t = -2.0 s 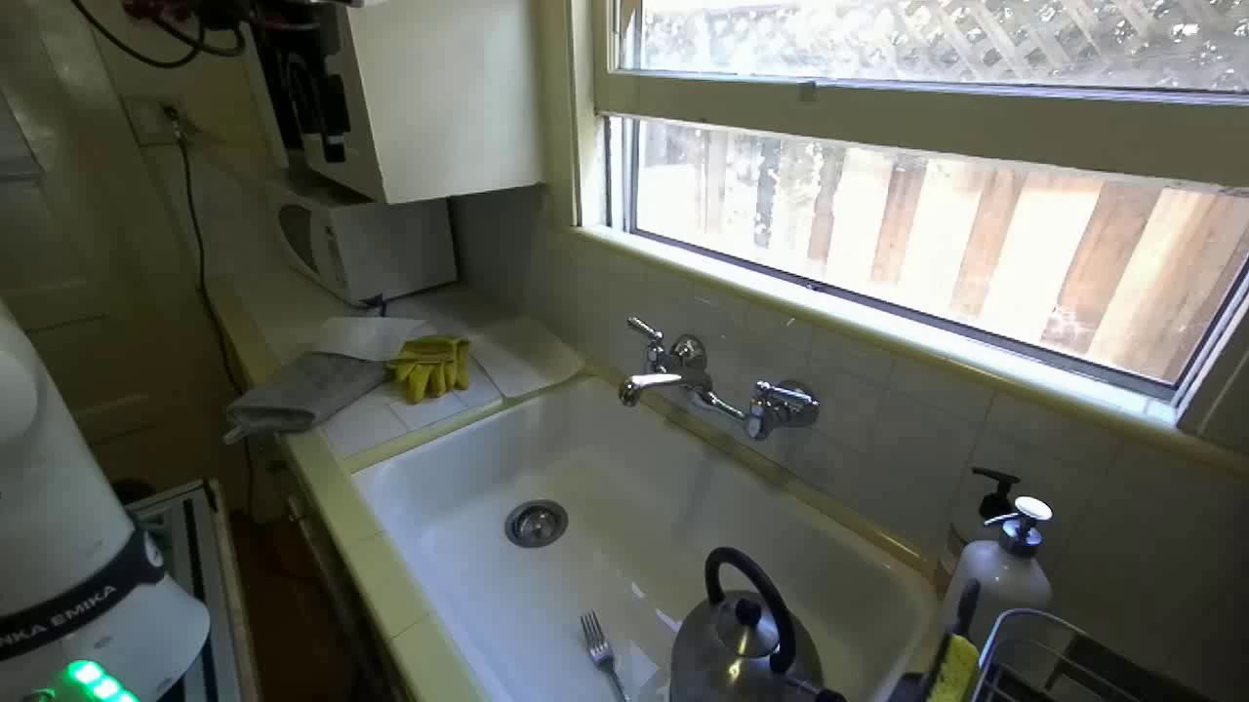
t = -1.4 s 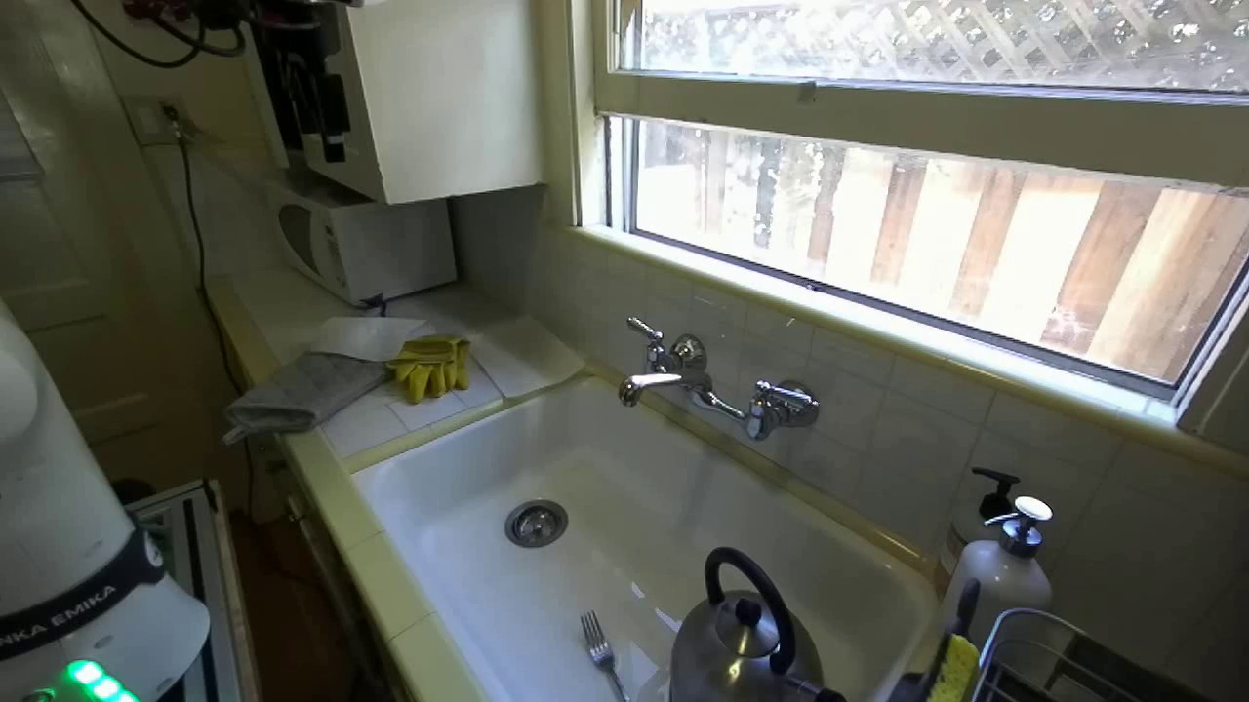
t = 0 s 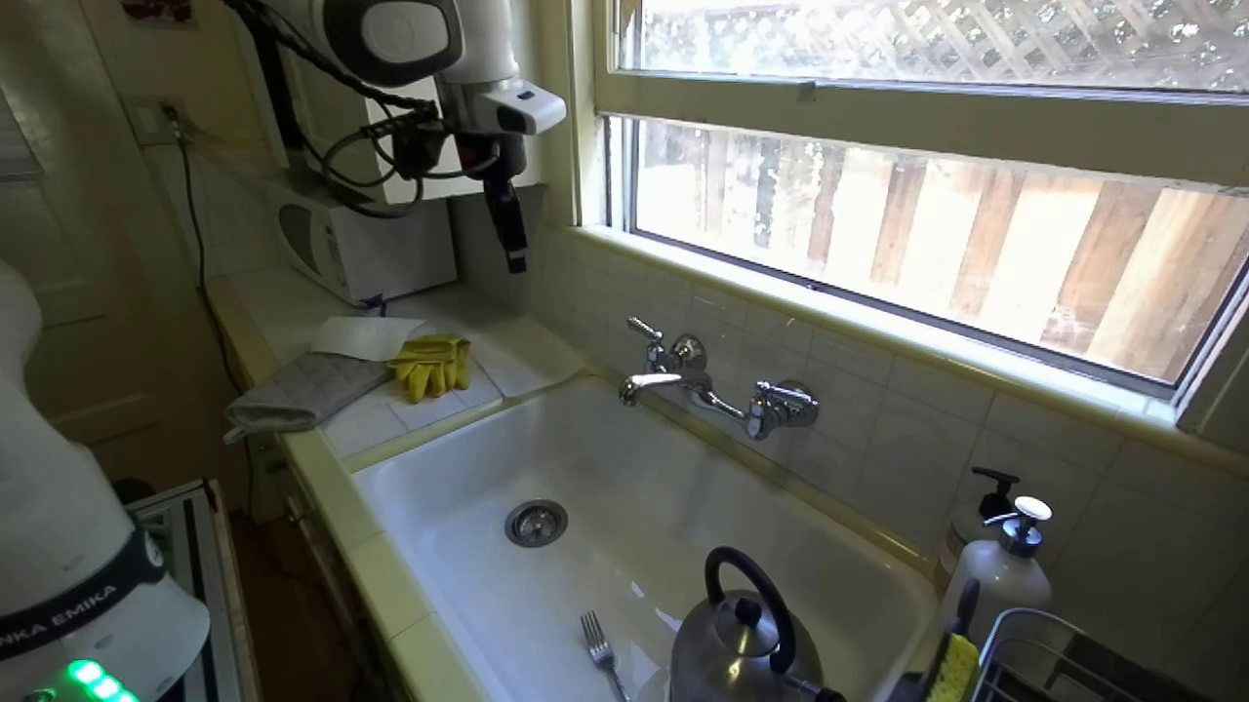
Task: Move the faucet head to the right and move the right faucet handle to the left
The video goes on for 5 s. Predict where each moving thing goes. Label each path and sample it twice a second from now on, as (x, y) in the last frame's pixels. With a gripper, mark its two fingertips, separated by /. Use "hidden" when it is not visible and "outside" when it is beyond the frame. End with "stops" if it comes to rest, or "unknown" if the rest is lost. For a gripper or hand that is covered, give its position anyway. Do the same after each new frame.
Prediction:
gripper: (519, 272)/(507, 243) (563, 331)/(555, 297) (568, 335)/(559, 300) (586, 355)/(582, 320) (626, 379)/(612, 344) (651, 385)/(621, 353) (666, 395)/(628, 365) (672, 408)/(631, 378) (679, 422)/(638, 390) (685, 428)/(644, 395) (700, 444)/(659, 408)

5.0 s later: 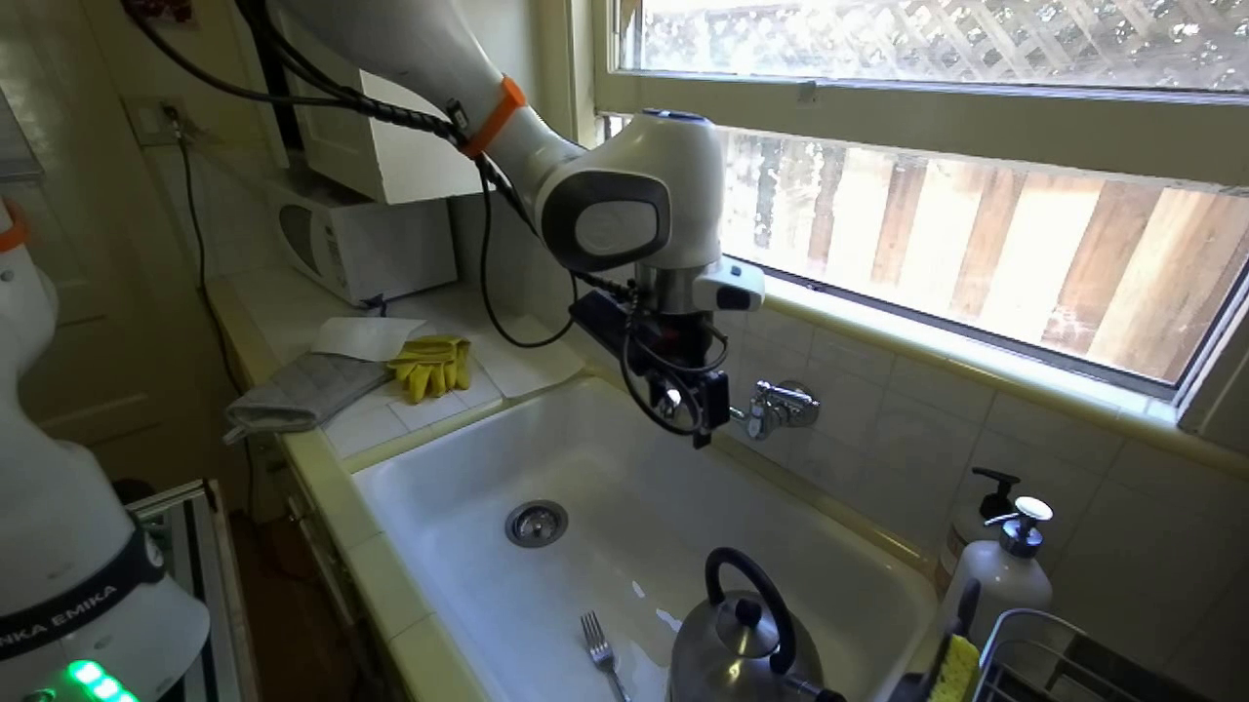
gripper: (700, 444)/(659, 408) (700, 449)/(658, 413) (681, 446)/(636, 408) (711, 420)/(679, 377) (741, 408)/(734, 365) (782, 426)/(791, 382) (806, 428)/(817, 382) (789, 438)/(802, 395) (779, 436)/(791, 399) (777, 429)/(792, 399) (787, 433)/(802, 400)

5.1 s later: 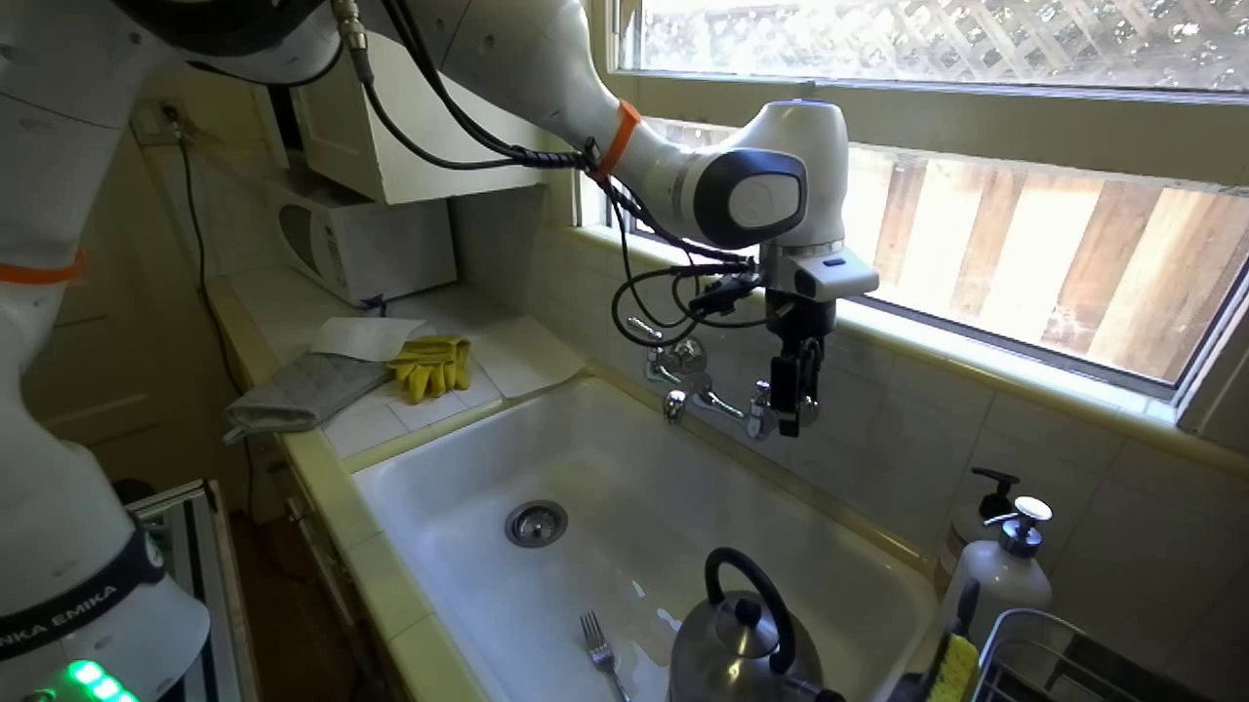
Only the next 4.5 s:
gripper: (790, 434)/(806, 401) (788, 442)/(804, 407) (786, 441)/(800, 408) (773, 445)/(789, 415) (769, 446)/(787, 417) (770, 445)/(789, 414) (777, 414)/(796, 378) (754, 376)/(763, 337) (712, 344)/(697, 306) (677, 336)/(645, 301)

